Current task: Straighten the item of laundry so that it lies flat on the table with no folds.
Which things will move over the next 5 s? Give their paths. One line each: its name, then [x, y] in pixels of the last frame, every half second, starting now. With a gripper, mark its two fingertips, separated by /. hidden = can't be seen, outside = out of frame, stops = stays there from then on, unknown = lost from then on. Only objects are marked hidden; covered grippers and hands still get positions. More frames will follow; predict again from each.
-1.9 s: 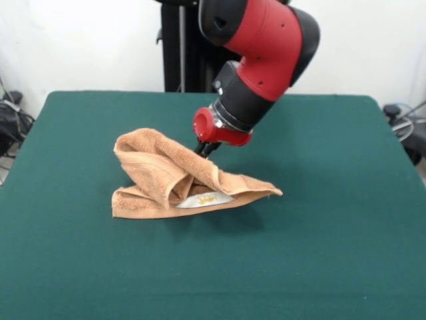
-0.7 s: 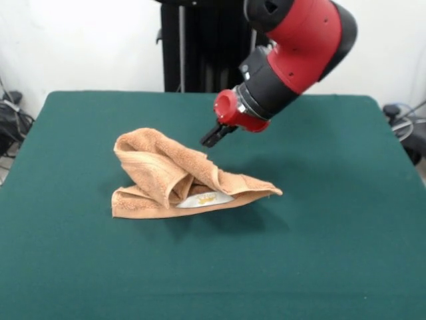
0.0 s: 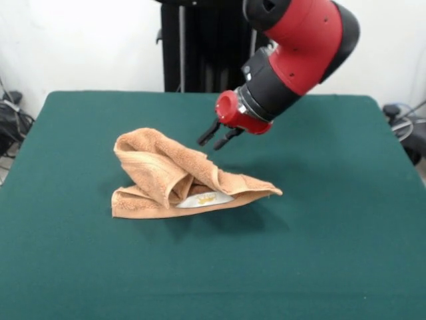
orange towel: [180, 179] [180, 179] [179, 180] [176, 180] [174, 181] [171, 183] [165, 187] [160, 190] [160, 194] [160, 197] [162, 200]
gripper: [205, 145]/[205, 145] [214, 148]/[199, 144] [213, 148]/[198, 144] [202, 160]/[186, 155] [193, 168]/[176, 164] [191, 168]/[174, 164] [184, 172]/[165, 167] [174, 179]/[154, 173] [172, 181]/[151, 175] stops

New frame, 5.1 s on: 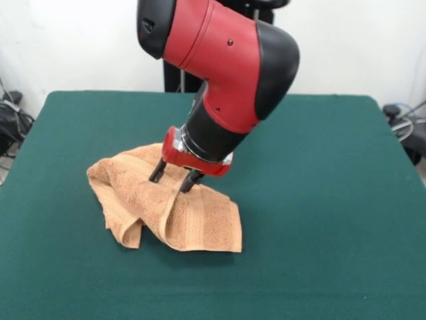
gripper: [179, 189]/[157, 184] [183, 193]/[160, 188] [182, 195]/[158, 190] [182, 197]/[158, 191] [181, 200]/[157, 195] [181, 208]/[157, 203] [177, 212]/[153, 207] [172, 210]/[148, 205] [172, 202]/[148, 197] [181, 190]/[157, 185] [186, 187]/[163, 183]

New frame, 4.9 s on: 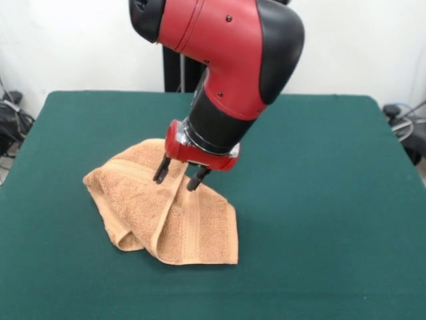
orange towel: [162, 203] [162, 203] [162, 202] [162, 201] [162, 201] [162, 201] [161, 202] [159, 203] [156, 202] [148, 199] [146, 198]
gripper: [183, 189]/[160, 184] [186, 187]/[163, 182] [186, 179]/[163, 174] [187, 164]/[165, 159] [188, 156]/[165, 151] [188, 159]/[166, 154] [183, 167]/[163, 165] [174, 172]/[156, 171] [164, 173]/[148, 172] [156, 173]/[139, 172] [140, 171]/[137, 171]

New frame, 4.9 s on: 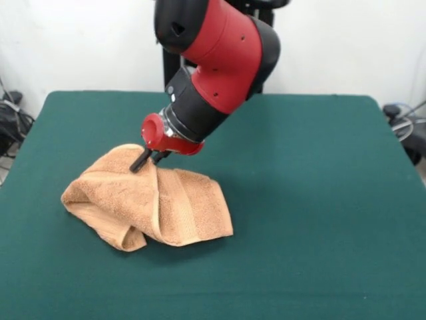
orange towel: [146, 198] [146, 198] [151, 201] [181, 188] [206, 173] [182, 161] [154, 166] [149, 165] [152, 156] [156, 148] [158, 146]
gripper: [139, 171]/[137, 171] [139, 171]/[138, 171] [151, 168]/[149, 168] [183, 152]/[181, 152] [195, 131]/[194, 130] [162, 130]/[160, 130] [146, 147]/[144, 147] [148, 141]/[147, 141] [151, 126]/[149, 126] [156, 121]/[155, 121] [159, 120]/[157, 119]

